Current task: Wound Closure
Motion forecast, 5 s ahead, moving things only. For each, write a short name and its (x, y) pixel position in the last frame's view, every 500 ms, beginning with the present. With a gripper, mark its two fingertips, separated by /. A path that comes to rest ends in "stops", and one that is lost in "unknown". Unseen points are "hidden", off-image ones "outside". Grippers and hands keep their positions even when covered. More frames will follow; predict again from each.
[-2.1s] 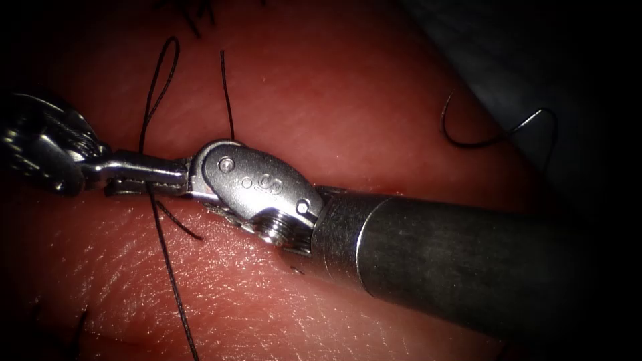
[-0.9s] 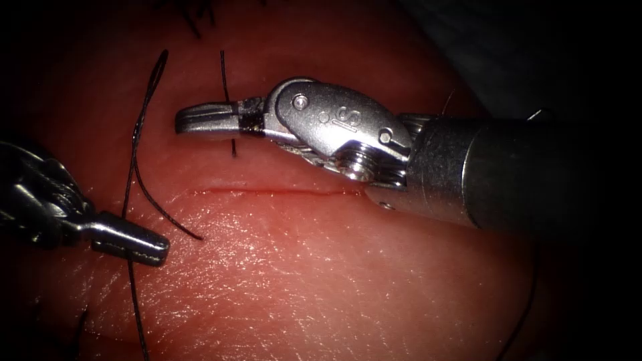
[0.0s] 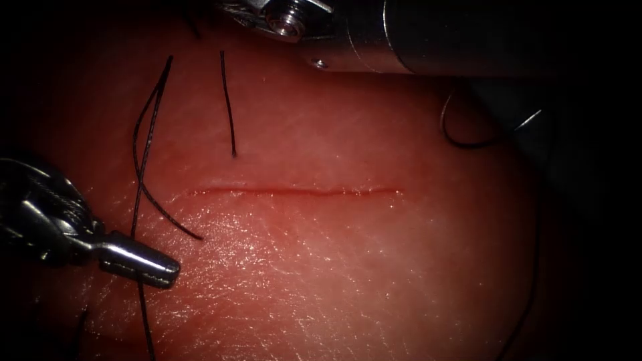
black suture thread: (142, 187) (141, 187) (146, 187) (156, 188) (167, 190) (177, 191) (185, 191) (194, 191) (192, 195) (189, 205) (191, 199)
left gripper: (180, 269)/(173, 285) (160, 271)/(152, 288) (109, 221)/(101, 240) (104, 171)/(97, 190) (112, 121)/(105, 139) (135, 127)/(128, 144) (168, 169)/(161, 186) (201, 212)/(194, 228) (208, 217)/(201, 234) (208, 146)/(200, 164) (193, 107)/(185, 124)
right gripper: outside (80, 45)/(82, 53) (117, 114)/(122, 126) (124, 133)/(149, 166) (124, 138)/(171, 198) (130, 119)/(174, 188) (142, 84)/(164, 150) (153, 48)/(154, 113) (130, 102)/(131, 163) (123, 152)/(131, 211) (129, 213)/(151, 262)

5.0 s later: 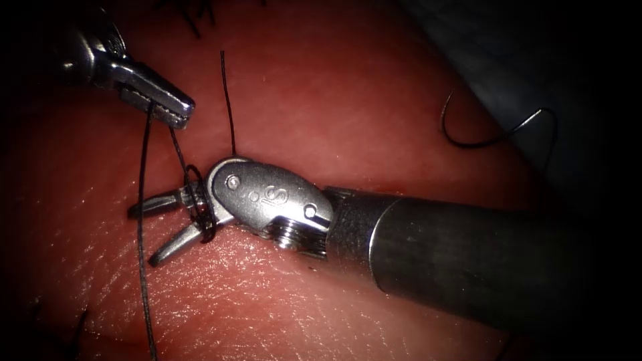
black suture thread: (191, 199) (206, 201) (206, 200) (206, 199) (206, 199) (206, 200) (206, 202) (207, 201) (211, 195) (218, 189) (221, 187)
left gripper: (193, 107)/(185, 124) (193, 109)/(186, 125) (194, 148)/(187, 163) (195, 187)/(188, 201) (197, 226)/(190, 239) (194, 223)/(188, 237) (192, 220)/(186, 234) (207, 227)/(201, 242) (225, 218)/(219, 234) (237, 193)/(232, 209) (242, 181)/(237, 196)
right gripper: (129, 213)/(151, 262) (174, 228)/(195, 265) (177, 198)/(191, 239) (180, 168)/(188, 213) (183, 138)/(185, 187) (185, 142)/(177, 184) (188, 145)/(170, 181) (198, 138)/(176, 166) (223, 121)/(191, 144) (241, 104)/(196, 133) (238, 91)/(193, 118)

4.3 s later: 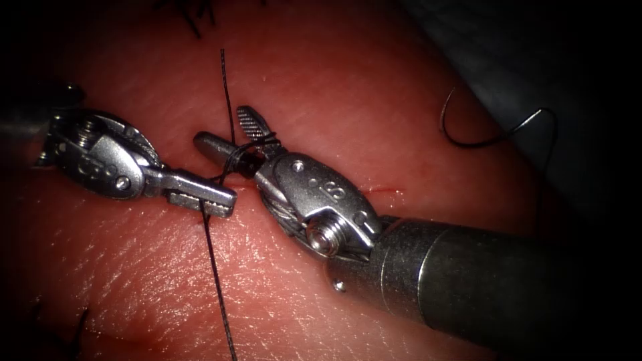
black suture thread: (217, 191) (220, 188) (223, 185) (226, 183) (222, 186) (219, 189) (223, 187) (238, 180) (253, 172) (269, 162) (283, 160)
left gripper: (235, 199)/(230, 214) (240, 186)/(235, 201) (245, 173)/(240, 188) (250, 160)/(245, 175) (244, 163)/(239, 178) (239, 166)/(234, 181) (239, 146)/(235, 161) (249, 93)/(245, 107) (258, 41)/(255, 54) outside (293, 0)/(291, 0)
right gripper: (242, 109)/(198, 138) (239, 96)/(195, 124) (236, 83)/(192, 110) (233, 69)/(189, 95) (222, 81)/(191, 99) (210, 92)/(193, 103) (204, 106)/(195, 112) (206, 123)/(197, 129) (207, 140)/(198, 146) (201, 187)/(193, 193) (203, 206)/(195, 212)

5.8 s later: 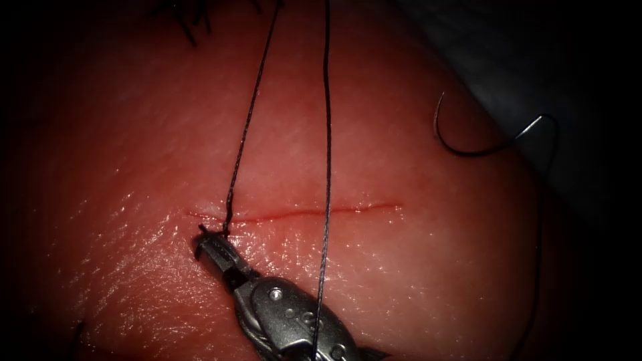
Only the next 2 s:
black suture thread: (306, 165) (315, 165) (323, 165) stops
right gripper: (206, 234)/(197, 242) (197, 240)/(189, 249) (180, 243)/(173, 253) (166, 247)/(161, 257) (156, 254)/(150, 264)

